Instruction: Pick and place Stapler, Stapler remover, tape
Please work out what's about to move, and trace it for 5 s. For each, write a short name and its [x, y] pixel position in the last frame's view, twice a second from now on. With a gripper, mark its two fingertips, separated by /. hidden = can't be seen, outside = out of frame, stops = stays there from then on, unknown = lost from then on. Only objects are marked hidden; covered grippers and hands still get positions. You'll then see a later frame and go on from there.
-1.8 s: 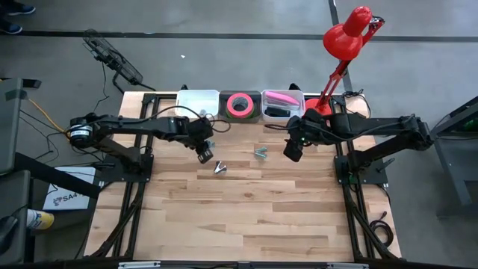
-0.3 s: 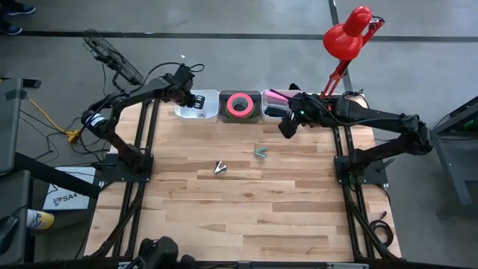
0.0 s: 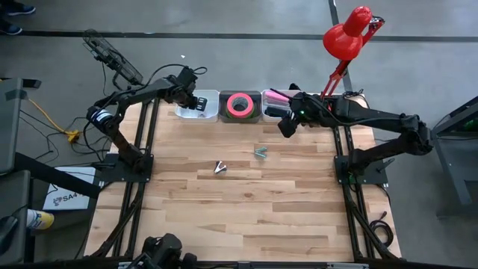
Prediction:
robot's right gripper: [282, 119]/[292, 111] [282, 120]/[291, 112] [278, 125]/[285, 115] [267, 143]/[271, 132] [267, 155]/[269, 143] [262, 160]/[263, 147] [262, 160]/[264, 147] [262, 158]/[264, 147] [263, 156]/[264, 149] [263, 156]/[263, 153] [261, 152]/[262, 150]

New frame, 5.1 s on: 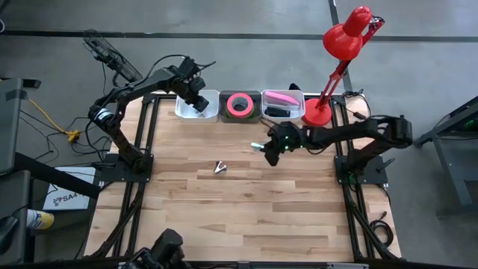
teal staple remover: [258, 146] [256, 124] [256, 112] [257, 110] [257, 112] [257, 113] [257, 112] [256, 110] [255, 109] [253, 109] [251, 108]
robot's left gripper: [202, 106]/[205, 108] [216, 97]/[217, 99] [236, 100]/[235, 103] [249, 105]/[248, 109] [251, 106]/[251, 110] [251, 103]/[251, 110] [253, 104]/[252, 115] [253, 103]/[253, 114] [254, 102]/[254, 113] [253, 104]/[253, 111] [252, 107]/[252, 110]
robot's right gripper: [260, 150]/[261, 148] [259, 132]/[260, 130] [258, 113]/[259, 111] [258, 116]/[258, 114] [257, 118]/[258, 116] [257, 119]/[258, 117] [258, 117]/[258, 115] [257, 117]/[258, 114] [255, 114]/[256, 111] stops

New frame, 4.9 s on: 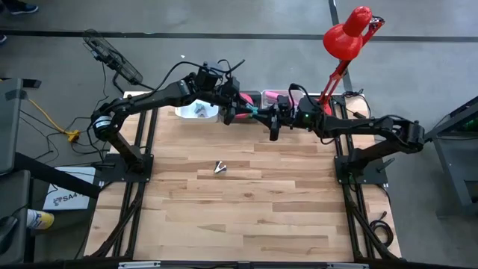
teal staple remover: [252, 109] [247, 105] [218, 101] [205, 104] [196, 108] [190, 112] [189, 113] [189, 113] hidden hidden [189, 113]
robot's left gripper: [252, 107]/[252, 110] [250, 104]/[250, 108] [223, 94]/[226, 96] [192, 95]/[196, 97] [186, 106]/[190, 106] [185, 107]/[193, 109] [189, 103]/[196, 105] [193, 104]/[201, 105] [201, 119]/[208, 121] [205, 131]/[213, 133] [206, 145]/[214, 152]
robot's right gripper: [253, 114]/[254, 112] [253, 119]/[255, 113] [261, 116]/[264, 110] [262, 116]/[265, 111] [262, 115]/[265, 110] [262, 117]/[265, 112] [263, 120]/[265, 115] [263, 122]/[265, 117] [263, 123]/[265, 119] [263, 127]/[266, 122] [264, 129]/[267, 124]

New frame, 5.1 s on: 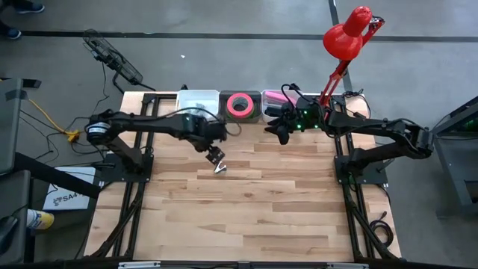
black and silver staple remover: [220, 167] [220, 167] [220, 167] [220, 167] [220, 167] [220, 167] [222, 165] [226, 163] [229, 161] [247, 150] [253, 147]
robot's left gripper: [205, 145]/[214, 154] [209, 157]/[216, 169] [210, 167]/[217, 178] [211, 166]/[218, 177] [215, 166]/[221, 177] [215, 160]/[223, 170] [217, 159]/[224, 168] [220, 163]/[222, 165] [228, 162]/[230, 165] [247, 148]/[248, 152] [253, 144]/[254, 148]
robot's right gripper: [264, 129]/[267, 124] [265, 130]/[267, 125] [266, 131]/[268, 126] [266, 131]/[268, 126] [266, 132]/[269, 127] [266, 132]/[269, 127] [267, 133]/[270, 128] [267, 133]/[270, 128] [267, 135]/[269, 128] [265, 147]/[264, 139] [262, 146]/[261, 134]

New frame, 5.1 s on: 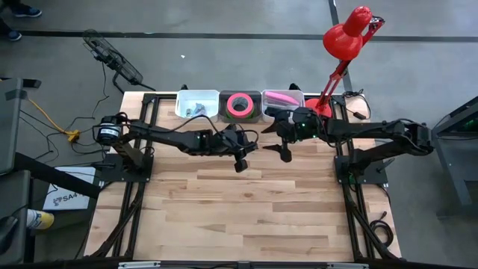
black and silver staple remover: [253, 146] [253, 147] [253, 148] [253, 148] [253, 148] [247, 136] [232, 109] [215, 109] [206, 109] stops
robot's left gripper: [253, 144]/[254, 148] [253, 145]/[254, 149] [253, 146]/[254, 150] [253, 148]/[254, 152] [253, 148]/[254, 152] [249, 141]/[251, 144] [224, 114]/[227, 117] [200, 102]/[204, 103] [204, 106]/[208, 106] [202, 106]/[212, 106] [203, 100]/[213, 101]
robot's right gripper: [262, 147]/[261, 134] [257, 155]/[255, 142] [253, 154]/[252, 143] [253, 151]/[253, 147] [253, 152]/[253, 148] [256, 143]/[256, 136] [267, 131]/[271, 124] [271, 134]/[275, 127] [273, 135]/[278, 128] [274, 136]/[278, 129] [274, 143]/[277, 137]

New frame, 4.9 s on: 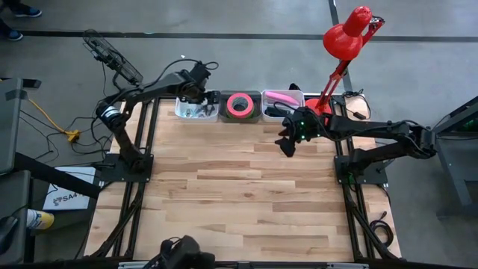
robot's left gripper: [203, 102]/[213, 103] [204, 95]/[214, 97] [197, 101]/[207, 107] [202, 123]/[210, 130] [196, 138]/[202, 145] [187, 138]/[192, 144] [180, 136]/[184, 143] [178, 135]/[183, 141] [182, 141]/[187, 148] stops
robot's right gripper: [274, 142]/[278, 135] [275, 149]/[278, 142] [284, 154]/[283, 147] [294, 149]/[291, 142] [292, 151]/[290, 144] [300, 161]/[295, 152] [308, 154]/[304, 144] [320, 151]/[315, 141] [315, 147]/[311, 137] [305, 154]/[302, 144] [306, 153]/[303, 144]

